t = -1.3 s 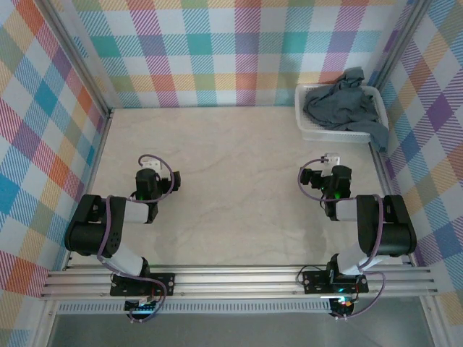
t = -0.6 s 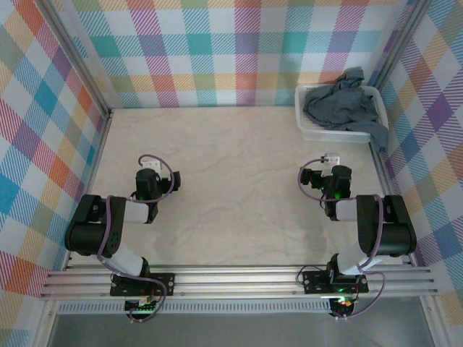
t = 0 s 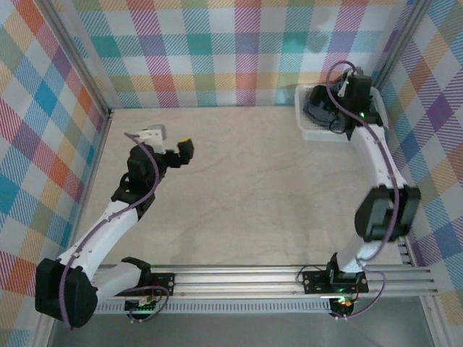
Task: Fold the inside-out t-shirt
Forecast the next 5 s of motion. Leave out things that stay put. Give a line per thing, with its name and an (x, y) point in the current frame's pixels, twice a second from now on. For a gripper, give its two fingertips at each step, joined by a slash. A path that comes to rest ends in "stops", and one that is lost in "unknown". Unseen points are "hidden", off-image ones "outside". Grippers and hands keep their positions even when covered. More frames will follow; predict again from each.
grey-blue t-shirt: (345, 107) (344, 107) (344, 107) (343, 108) (337, 104) (313, 95) (269, 141) (259, 174) (251, 168) (242, 159) (227, 172)
robot's left gripper: (161, 140)/(187, 139) (191, 161)/(214, 166) (198, 165)/(221, 171) (201, 156)/(223, 162) (199, 163)/(221, 169) (194, 161)/(217, 167) (175, 144)/(202, 146) (209, 172)/(231, 172) (239, 189)/(250, 186) (212, 149)/(212, 149) (189, 132)/(189, 132)
robot's right gripper: (318, 94)/(341, 104) (335, 111)/(357, 118) (337, 112)/(346, 117) (331, 93)/(331, 93) (312, 100)/(312, 100) outside (273, 62)/(284, 62) (304, 147)/(325, 152) (273, 182)/(275, 183) (288, 147)/(289, 147) (277, 118)/(277, 118)

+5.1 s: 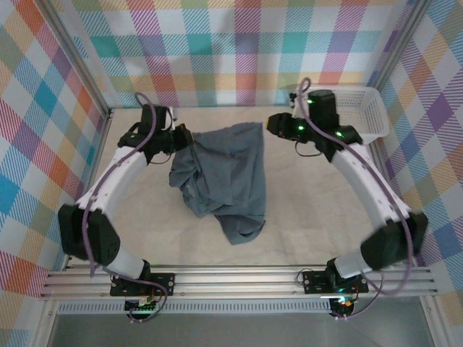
grey-blue t-shirt: (224, 176) (225, 181) (226, 186) (227, 191) (228, 196) (231, 185) (235, 181) (234, 181) (233, 181) (235, 154) (238, 165)
robot's left gripper: (188, 138)/(189, 138) (193, 155)/(203, 152) (228, 189)/(241, 191) (199, 136)/(199, 136) (139, 169)/(139, 169) (146, 148)/(147, 148) (163, 147)/(182, 141) (237, 210)/(255, 222) (242, 215)/(242, 216) (190, 126)/(190, 126) (93, 107)/(94, 107)
robot's right gripper: (268, 123)/(272, 125) (270, 167)/(281, 171) (253, 206)/(258, 208) (272, 181)/(272, 181) (288, 146)/(288, 146) (289, 159)/(289, 159) (293, 168)/(304, 172) (299, 198)/(299, 198) (299, 191)/(299, 191) (312, 143)/(312, 143) (406, 122)/(406, 122)

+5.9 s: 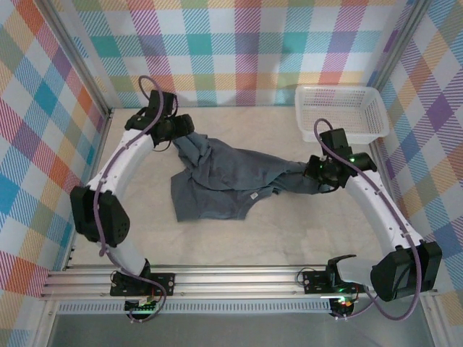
grey-blue t-shirt: (234, 179) (235, 178) (238, 175) (233, 167) (256, 172) (251, 166) (243, 168) (236, 173) stops
robot's left gripper: (170, 131)/(187, 126) (197, 197)/(214, 208) (198, 214)/(199, 215) (170, 117)/(171, 117) (149, 101)/(149, 101) (133, 86)/(133, 86) (160, 98)/(172, 98) (181, 119)/(204, 118) (228, 189)/(242, 210) (229, 183)/(242, 206) (229, 184)/(242, 207)
robot's right gripper: (312, 173)/(312, 173) (323, 183)/(323, 183) (321, 182)/(321, 182) (342, 143)/(342, 143) (415, 143)/(415, 143) (412, 123)/(412, 123) (316, 93)/(327, 107) (311, 116)/(330, 129) (290, 209)/(307, 223) (283, 208)/(297, 220) (289, 209)/(289, 209)

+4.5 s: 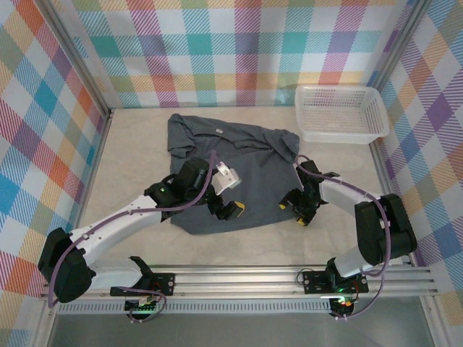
grey-blue t-shirt: (234, 174) (233, 173) (233, 173) (233, 173) (235, 173) (237, 171) (239, 170) (242, 172) (237, 172) (233, 166) (239, 158)
robot's left gripper: (229, 183)/(242, 206) (229, 183)/(242, 207) (240, 195)/(252, 216) (254, 202)/(265, 223) (245, 190)/(262, 207) (238, 183)/(239, 183) (239, 154)/(240, 154) (240, 142)/(240, 142) (242, 129)/(242, 129) (238, 113)/(238, 113) (261, 101)/(262, 101)
robot's right gripper: (283, 208)/(297, 220) (289, 209)/(289, 209) (285, 202)/(285, 202) (286, 198)/(286, 198) (295, 184)/(295, 184) (288, 175)/(296, 183) (244, 182)/(244, 182) (231, 170)/(231, 170) (228, 155)/(228, 155) (228, 150)/(228, 150) (223, 156)/(223, 156)

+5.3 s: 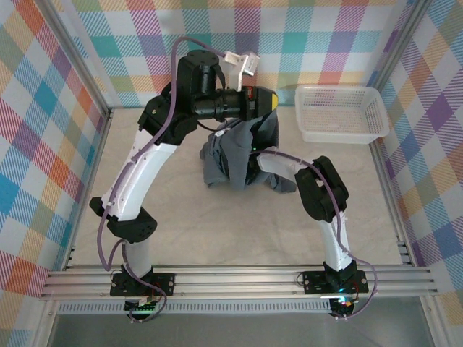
grey-blue t-shirt: (245, 155) (246, 161) (243, 167) (233, 175) (226, 182) (226, 185) stops
robot's left gripper: (277, 101)/(277, 101) (285, 124)/(285, 124) (229, 91)/(230, 91) (192, 170)/(193, 170) (189, 148)/(206, 144) (195, 169)/(213, 166) (218, 150)/(218, 150) (221, 147)/(221, 147) (199, 143)/(207, 141) (197, 153)/(208, 154) (215, 169)/(223, 168)
robot's right gripper: (222, 167)/(231, 167) (223, 178)/(244, 176) (238, 190)/(238, 190) (242, 145)/(242, 145) (247, 134)/(247, 134) (257, 166)/(258, 166) (258, 206)/(271, 207) (233, 165)/(248, 159) (232, 158)/(233, 158) (234, 163)/(234, 163) (235, 166)/(235, 165)

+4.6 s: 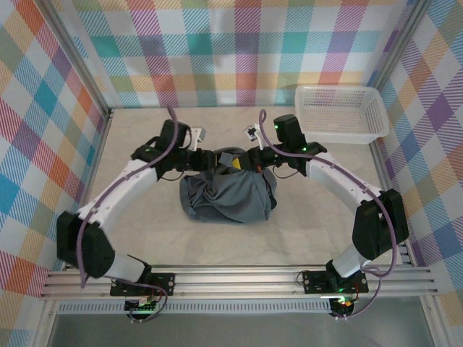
robot's left gripper: (204, 161)/(214, 161) (218, 167)/(218, 167) (217, 133)/(217, 132) (224, 147)/(224, 147) (204, 144)/(211, 141) (197, 167)/(209, 169) (198, 182)/(210, 186) (209, 172)/(225, 177) (220, 161)/(236, 172) (224, 155)/(224, 155) (217, 155)/(217, 155)
robot's right gripper: (234, 164)/(234, 164) (240, 167)/(240, 167) (253, 181)/(263, 176) (225, 159)/(233, 152) (231, 156)/(231, 156) (229, 158)/(229, 158) (231, 157)/(231, 157) (245, 153)/(246, 153) (244, 154)/(244, 154) (245, 155)/(245, 155) (253, 163)/(261, 162)

